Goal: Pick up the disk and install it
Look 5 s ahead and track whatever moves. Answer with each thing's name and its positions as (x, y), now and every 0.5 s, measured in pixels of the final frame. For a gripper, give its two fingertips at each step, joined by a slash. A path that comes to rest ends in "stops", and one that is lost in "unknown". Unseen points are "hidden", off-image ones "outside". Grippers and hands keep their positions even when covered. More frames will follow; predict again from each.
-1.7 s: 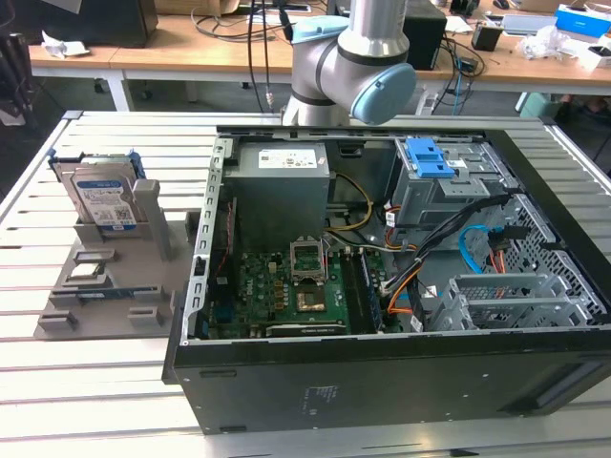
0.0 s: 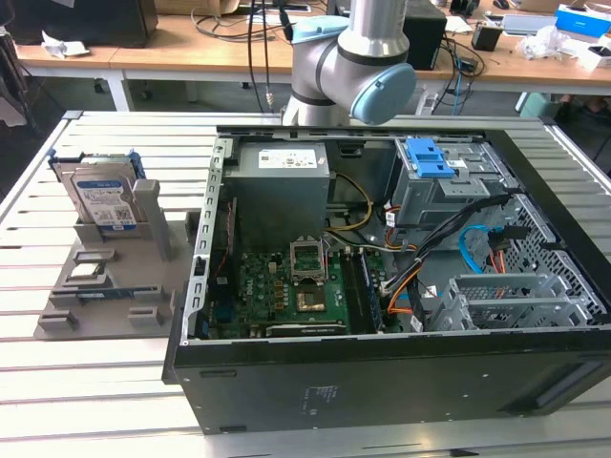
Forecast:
black robot gripper: (34, 142)/(36, 126) (33, 142)/(37, 126) (33, 142)/(38, 126) (32, 142)/(38, 126) (31, 142)/(39, 126) (29, 145)/(47, 120) (38, 144)/(55, 118) (46, 143)/(60, 119) (47, 145)/(61, 122) (49, 149)/(62, 125) (51, 153)/(64, 129)

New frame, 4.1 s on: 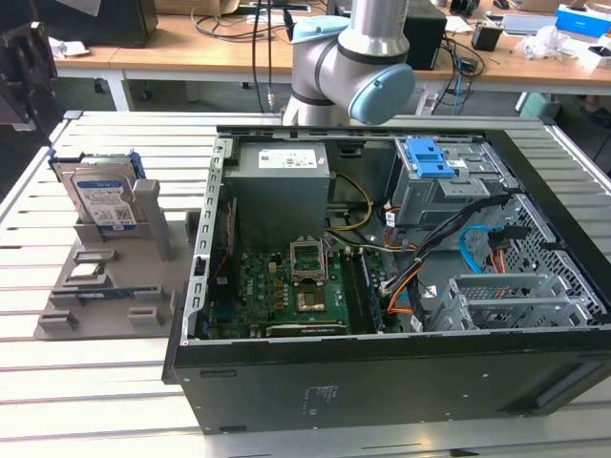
black robot gripper: (48, 146)/(61, 122) (50, 150)/(63, 126) (52, 154)/(64, 130) (54, 158)/(66, 133) (56, 162)/(67, 137) (58, 165)/(70, 140) (62, 167)/(75, 142) (69, 169)/(82, 146) (74, 173)/(87, 150) (78, 178)/(91, 155) (83, 184)/(94, 161)

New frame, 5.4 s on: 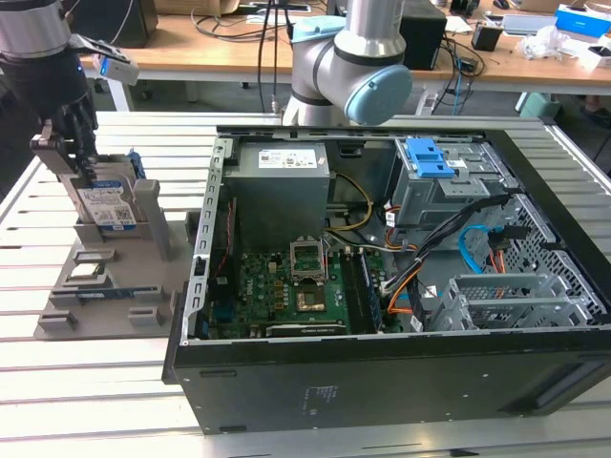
black robot gripper: (86, 188)/(96, 165) (88, 190)/(99, 168) (90, 193)/(101, 171) (92, 195)/(103, 174) (94, 194)/(101, 180) (95, 192)/(99, 183) (95, 192)/(98, 183) (95, 192)/(98, 183) (94, 190)/(97, 181) (92, 187)/(96, 178) (90, 184)/(94, 175)

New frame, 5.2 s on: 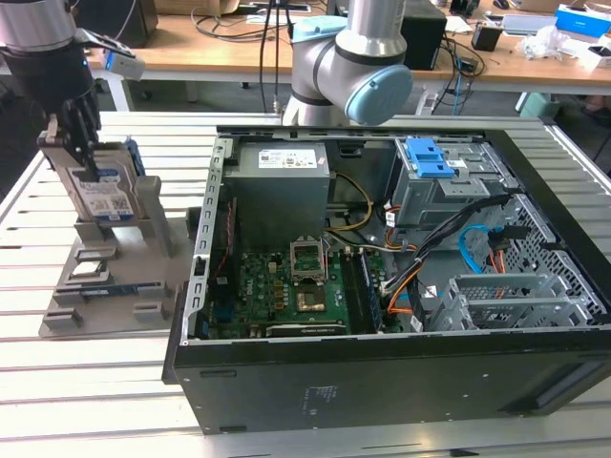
hard disk in blue caddy: (102, 185) (101, 182) (97, 177) (93, 171) (88, 163) (85, 154) (82, 144) (78, 135) (75, 125) (71, 113) (66, 101)
black robot gripper: (90, 182)/(94, 174) (88, 178)/(92, 170) (86, 173)/(89, 164) (82, 165)/(86, 156) (79, 156)/(82, 148) (75, 146)/(79, 137) (71, 135)/(75, 127) (67, 125)/(72, 117) (64, 115)/(68, 106) (58, 101)/(63, 93) (53, 87)/(58, 79)

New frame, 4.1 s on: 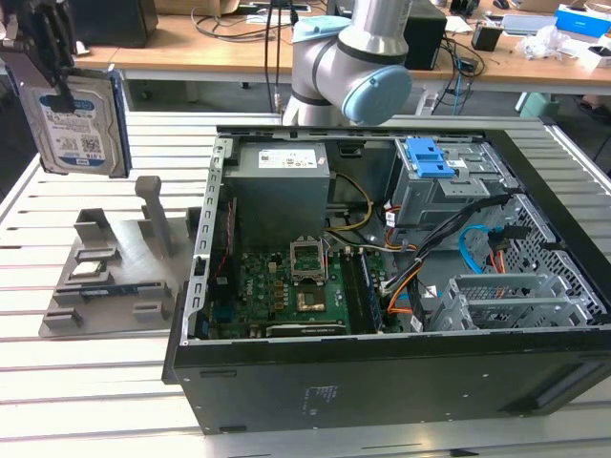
hard disk in blue caddy: (74, 123) (70, 111) (65, 98) (61, 86) (57, 76) (50, 59) (45, 44) (39, 31) (39, 29) (54, 29) (77, 30)
black robot gripper: (63, 113)/(68, 104) (57, 99)/(62, 90) (51, 84)/(57, 76) (46, 70)/(51, 63) (41, 59)/(47, 52) (32, 39)/(39, 32) (25, 21)/(32, 15) (19, 6)/(26, 1) (19, 4)/(26, 0) (36, 4)/(43, 0) (61, 4)/(67, 0)

